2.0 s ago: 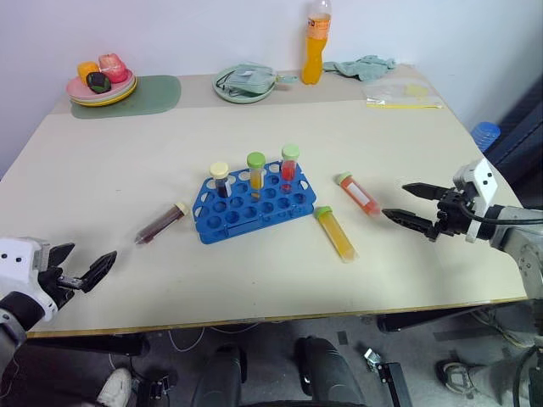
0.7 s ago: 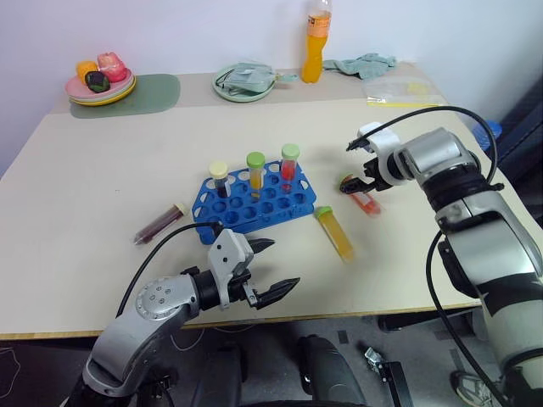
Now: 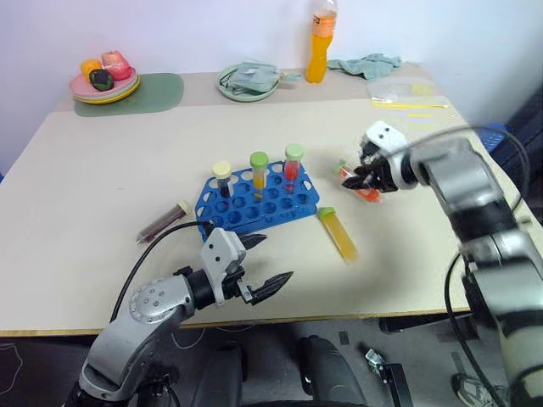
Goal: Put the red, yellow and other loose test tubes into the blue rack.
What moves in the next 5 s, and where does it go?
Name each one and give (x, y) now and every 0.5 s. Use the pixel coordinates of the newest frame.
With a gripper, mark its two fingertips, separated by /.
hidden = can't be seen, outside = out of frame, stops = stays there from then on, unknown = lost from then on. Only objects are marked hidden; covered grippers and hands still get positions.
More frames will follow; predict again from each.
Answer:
red test tube with light green cap: (359, 182) (297, 170) (296, 170) (298, 170) (300, 175) (303, 188) (301, 190) (309, 192) (307, 191) (307, 191) hidden
yellow test tube with green cap: (339, 234) (336, 234) (336, 234) (336, 234) (336, 234) (336, 234) (336, 234) (343, 236) (340, 236) (301, 224) (254, 184)
left gripper: (267, 237)/(294, 272) (228, 204)/(259, 230) (229, 206)/(259, 232) (229, 210)/(260, 236) (231, 209)/(260, 236) (232, 209)/(261, 236) (235, 209)/(265, 237) (255, 226)/(280, 259) (254, 230)/(281, 259) (231, 225)/(260, 252) (216, 220)/(245, 245)
right gripper: (341, 185)/(353, 170) (283, 162)/(308, 157) (283, 161)/(307, 158) (287, 161)/(308, 159) (289, 167)/(310, 164) (278, 169)/(314, 154) (318, 187)/(344, 165) (323, 225)/(328, 218) (329, 234)/(339, 220) (289, 226)/(302, 210) (244, 188)/(259, 172)

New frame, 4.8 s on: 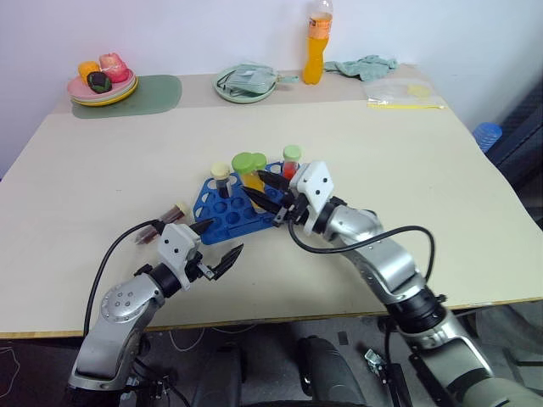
yellow test tube with green cap: (252, 182) (258, 187) (263, 194) (266, 199) (266, 199) (265, 199) (268, 199) (275, 200) stops
dark brown test tube with cream cap: (161, 224) (161, 224) (161, 224) (161, 224) (161, 224) (157, 222) (162, 192) (220, 198) (231, 195) (243, 192) (237, 204)
left gripper: (215, 220)/(243, 244) (219, 220)/(248, 246) (220, 221)/(249, 246) (216, 220)/(245, 243) (176, 216)/(188, 226) (158, 214)/(165, 222) (165, 184)/(175, 193) (222, 187)/(231, 200) (230, 184)/(244, 194) (239, 181)/(256, 188) (226, 195)/(260, 205)
right gripper: (241, 187)/(257, 170) (248, 190)/(263, 175) (243, 196)/(262, 173) (236, 202)/(262, 169) (239, 204)/(259, 160) (239, 212)/(257, 166) (259, 223)/(277, 182) (275, 227)/(292, 190) stops

